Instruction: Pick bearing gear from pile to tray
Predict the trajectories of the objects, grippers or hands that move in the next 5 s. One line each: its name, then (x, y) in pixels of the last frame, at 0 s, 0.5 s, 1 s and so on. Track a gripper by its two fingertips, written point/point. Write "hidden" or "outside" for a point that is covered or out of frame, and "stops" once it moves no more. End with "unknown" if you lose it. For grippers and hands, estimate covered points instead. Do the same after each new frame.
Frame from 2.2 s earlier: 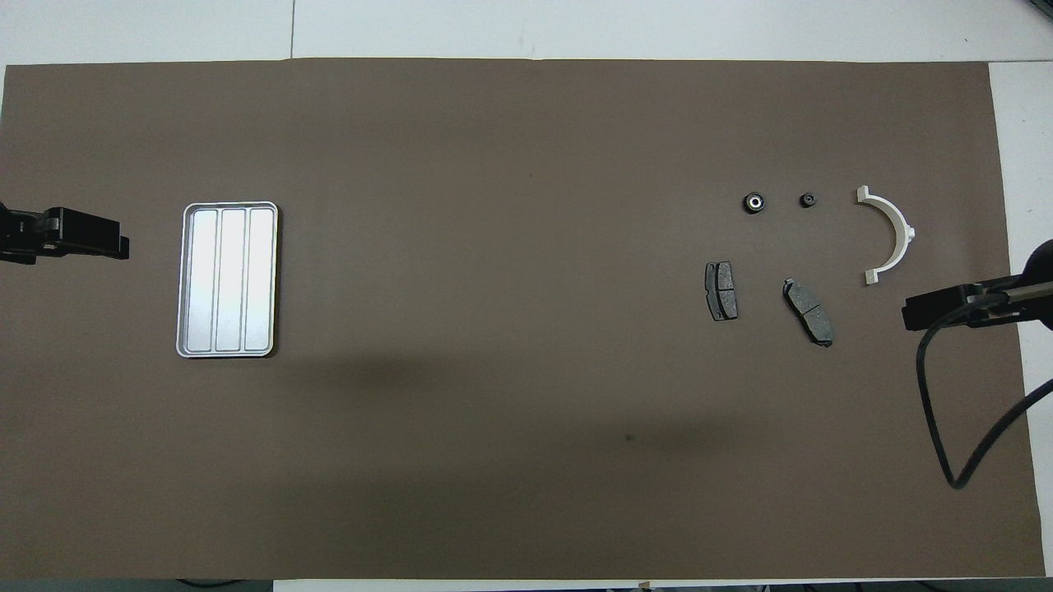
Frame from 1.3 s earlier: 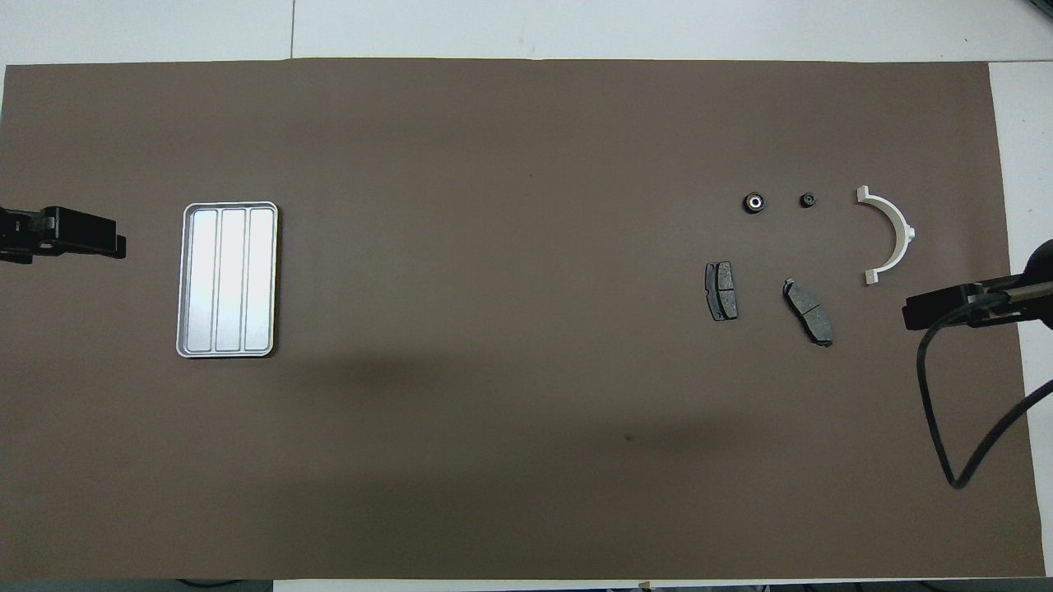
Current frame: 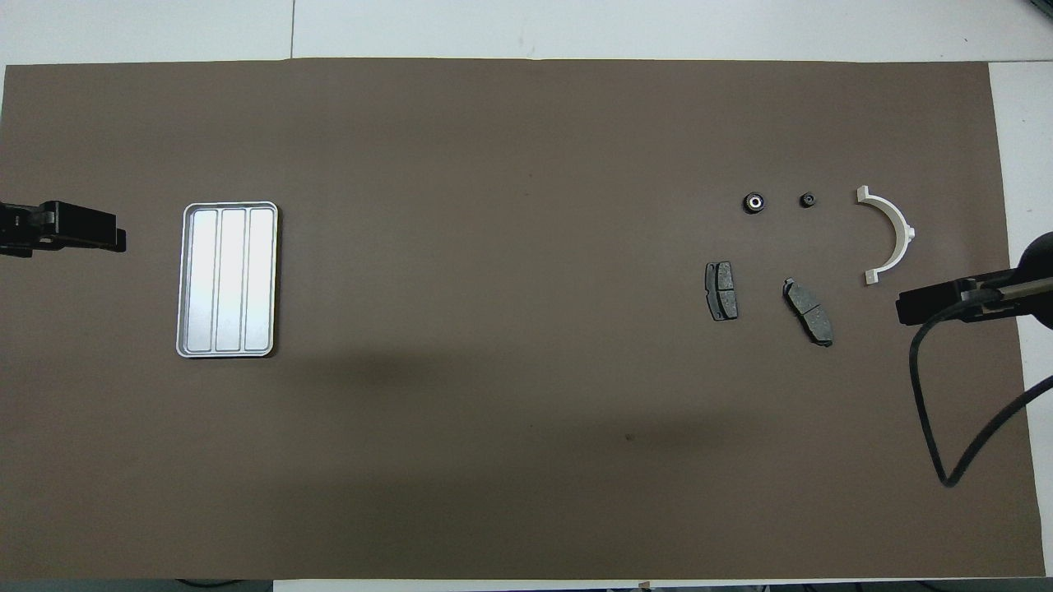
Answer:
robot's right gripper: (1002, 299)/(905, 311) (1006, 299)/(910, 310) (1010, 300)/(913, 310) (992, 294)/(897, 294) (931, 274)/(848, 261) (874, 254)/(803, 237) (834, 248)/(772, 227) (795, 233)/(743, 216) (785, 222)/(736, 203) (779, 216)/(732, 196) (786, 214)/(739, 194)

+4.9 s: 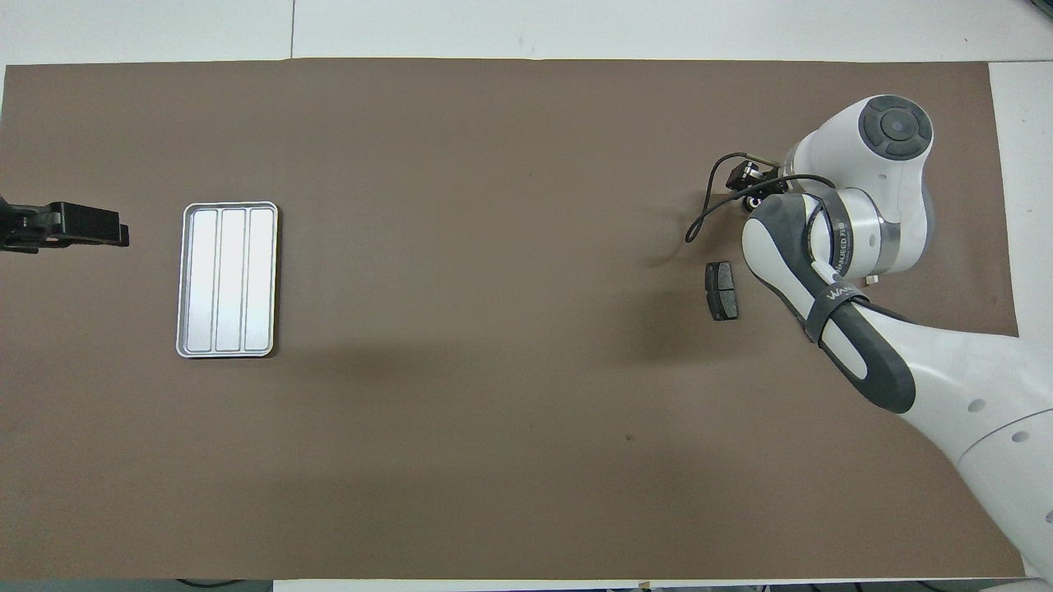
robot's right gripper: (785, 215)/(737, 195) (781, 215)/(735, 193) (777, 215)/(735, 196) (764, 209)/(746, 200) (765, 210)/(746, 202) (776, 212)/(755, 204) (786, 231)/(760, 224) (708, 296)/(678, 287) (560, 379)/(532, 365) (499, 430)/(475, 416) (500, 427)/(479, 414)

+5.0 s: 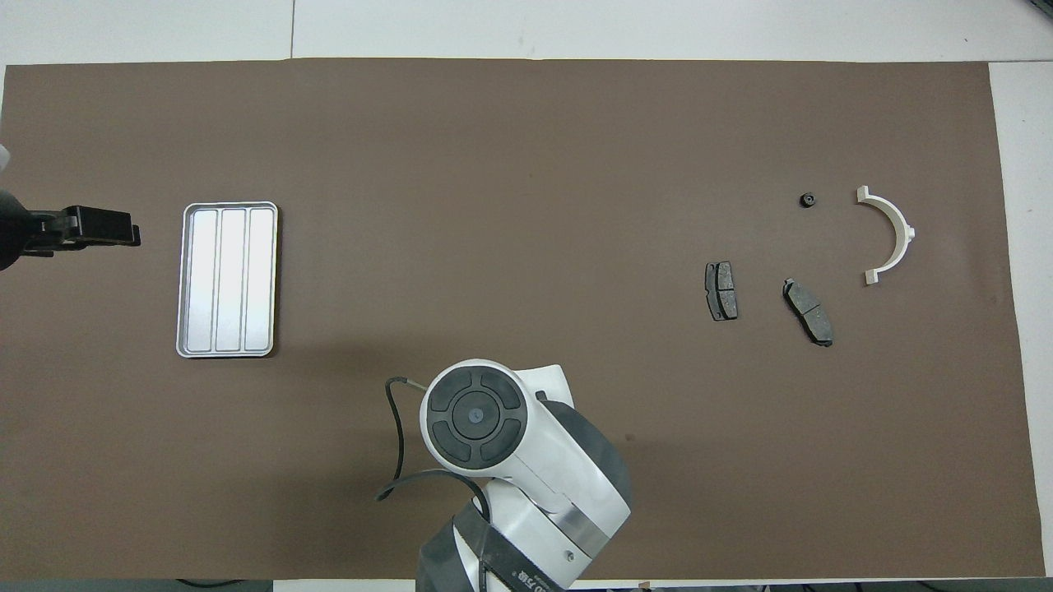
robot's left gripper: (128, 234)/(45, 245) (133, 234)/(51, 245) (135, 229)/(54, 240) (147, 225)/(66, 237) (150, 225)/(70, 237) (186, 237)/(107, 248) (360, 274)/(288, 287) (437, 314)/(371, 326) (471, 337)/(409, 348) (513, 373)/(453, 383) (531, 395)/(472, 404)
robot's right gripper: (498, 427)/(477, 415) (518, 421)/(498, 410) (516, 415)/(497, 406) (516, 414)/(497, 405) (528, 406)/(484, 381) (587, 344)/(528, 316) (733, 267)/(663, 260) (834, 239)/(764, 239) (854, 230)/(790, 226) (852, 222)/(791, 217) (847, 206)/(789, 201)

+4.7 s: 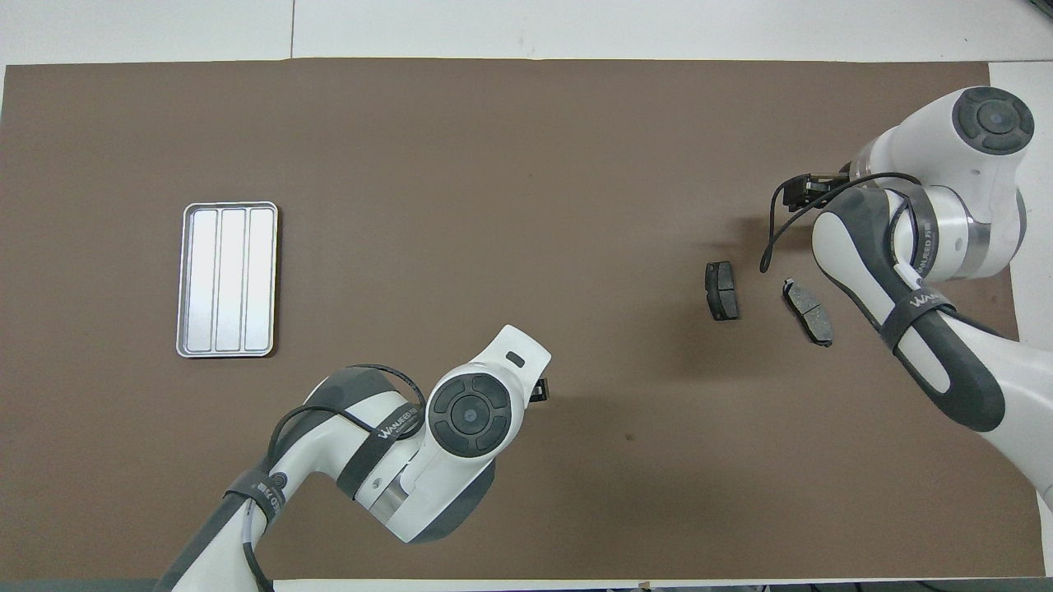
robot's left gripper: (523, 386)/(464, 396) (531, 402)/(473, 411) (531, 414)/(474, 422) (532, 415)/(476, 422) (526, 413)/(483, 419) (514, 407)/(493, 409) (479, 351)/(457, 354) (325, 287)/(300, 290) (158, 280)/(131, 280) (173, 285)/(149, 283) (194, 290)/(171, 289)
robot's right gripper: (852, 211)/(793, 206) (842, 206)/(785, 200) (833, 208)/(777, 198) (828, 204)/(778, 194) (820, 200)/(785, 193) (810, 197)/(792, 193) (808, 196)/(794, 194) (816, 204)/(802, 201) (848, 208)/(831, 205) (840, 226)/(820, 225) (705, 285)/(684, 280)

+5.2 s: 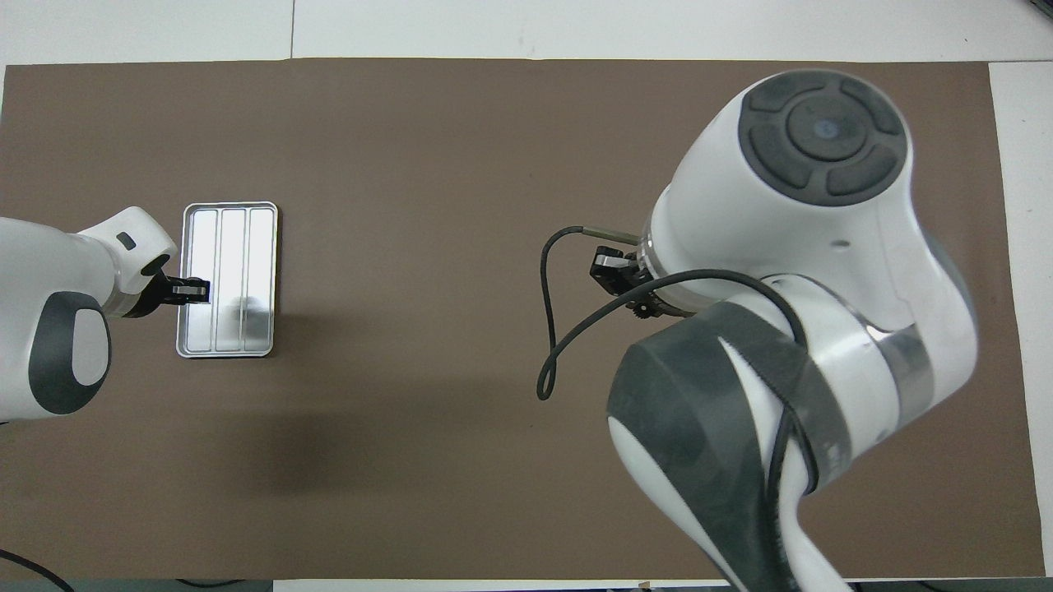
robot's left gripper: (202, 293)/(179, 292) (225, 302)/(203, 301) (232, 313)/(211, 312) (238, 318)/(218, 318) (249, 318)/(204, 317) (248, 298)/(189, 297) (289, 291)/(231, 293) (362, 300)/(304, 306) (462, 345)/(405, 354) (522, 386)/(465, 395) (529, 387)/(474, 396)
robot's right gripper: (657, 306)/(637, 299) (548, 369)/(531, 361) (514, 376)/(499, 369) (514, 383)/(501, 377) (516, 382)/(503, 376) (515, 383)/(501, 376) (542, 370)/(491, 341) (594, 325)/(535, 295) (735, 261)/(660, 257) (840, 240)/(761, 246) (858, 239)/(779, 242)

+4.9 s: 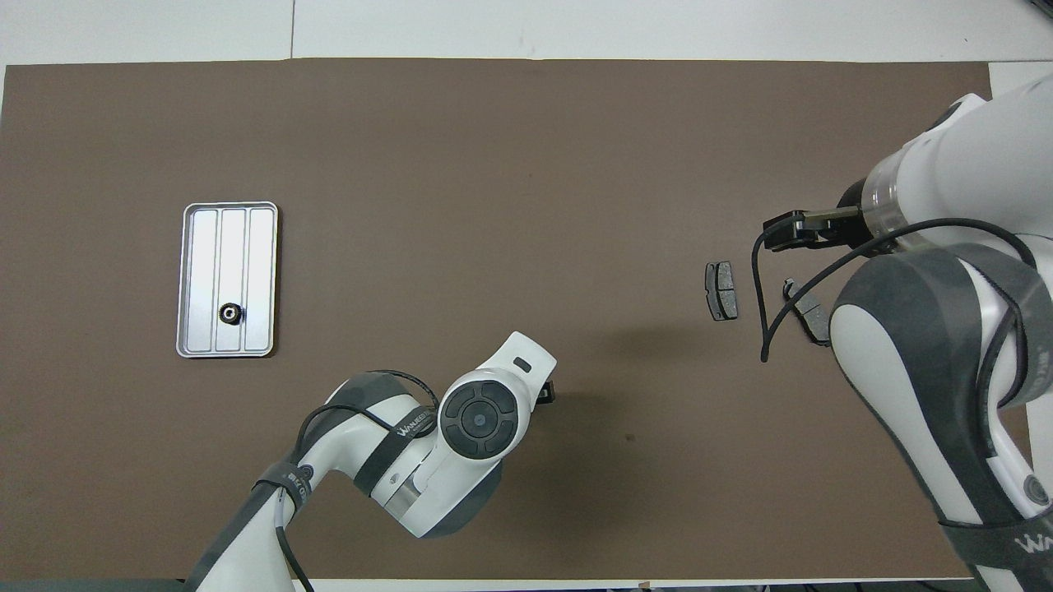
robot's left gripper: (530, 388)/(474, 397) (520, 384)/(479, 391) (508, 382)/(494, 385) (464, 319)/(448, 322) (284, 255)/(267, 258) (170, 253)/(154, 255) (212, 255)/(198, 256) (220, 251)/(205, 251) (225, 251)/(211, 251) (229, 254)/(215, 254) (246, 256)/(202, 258)
robot's right gripper: (857, 239)/(777, 243) (862, 238)/(782, 241) (887, 249)/(802, 251) (931, 297)/(836, 301) (970, 284)/(869, 290) (959, 269)/(864, 271) (947, 235)/(855, 238) stops

